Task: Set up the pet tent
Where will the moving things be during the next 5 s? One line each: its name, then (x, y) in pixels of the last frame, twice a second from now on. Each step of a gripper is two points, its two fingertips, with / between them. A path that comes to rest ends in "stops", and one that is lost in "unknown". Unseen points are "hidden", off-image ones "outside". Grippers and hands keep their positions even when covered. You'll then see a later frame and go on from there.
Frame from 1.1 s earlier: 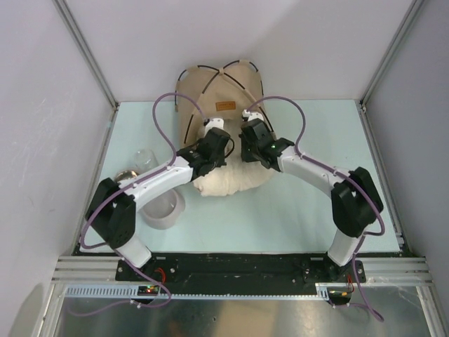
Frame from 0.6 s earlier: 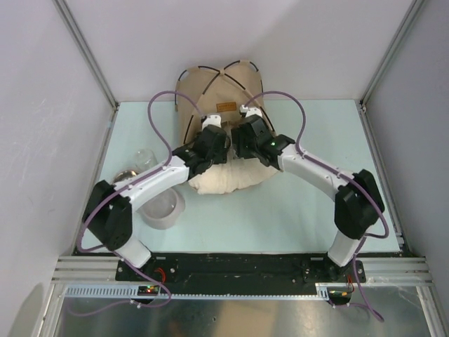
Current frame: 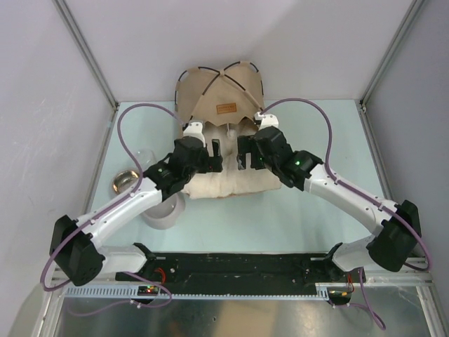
white fluffy cushion: (230, 163) (229, 162) (229, 162) (230, 159) (230, 150) (227, 145) stops
robot's left gripper: (197, 158)/(221, 158) (192, 167)/(215, 167) (187, 179)/(210, 175) (208, 175)/(209, 175) (217, 141)/(217, 141) (211, 144)/(211, 144) (214, 136)/(214, 136) (202, 143)/(217, 143) (200, 137)/(223, 136) (195, 140)/(219, 139) (176, 145)/(201, 145)
robot's right gripper: (238, 158)/(262, 155) (252, 171)/(277, 169) (252, 174)/(275, 172) (258, 170)/(258, 170) (247, 155)/(247, 155) (241, 139)/(241, 139) (243, 140)/(243, 140) (238, 144)/(251, 141) (232, 137)/(251, 134) (236, 149)/(254, 146) (271, 142)/(294, 141)

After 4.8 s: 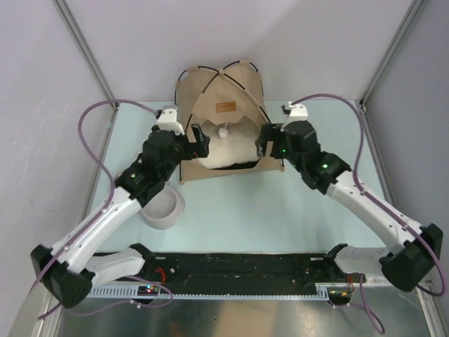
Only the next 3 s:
robot's left gripper: (183, 138)/(208, 137) (171, 154)/(197, 154) (159, 164)/(184, 165) (148, 168)/(174, 168) (142, 169)/(168, 168) (118, 182)/(144, 176) (107, 199)/(132, 191)
robot's right gripper: (256, 142)/(280, 141) (271, 142)/(288, 140) (272, 142)/(281, 140) (278, 146)/(279, 145) (273, 153)/(294, 147) (295, 160)/(322, 157) (337, 174)/(365, 173)

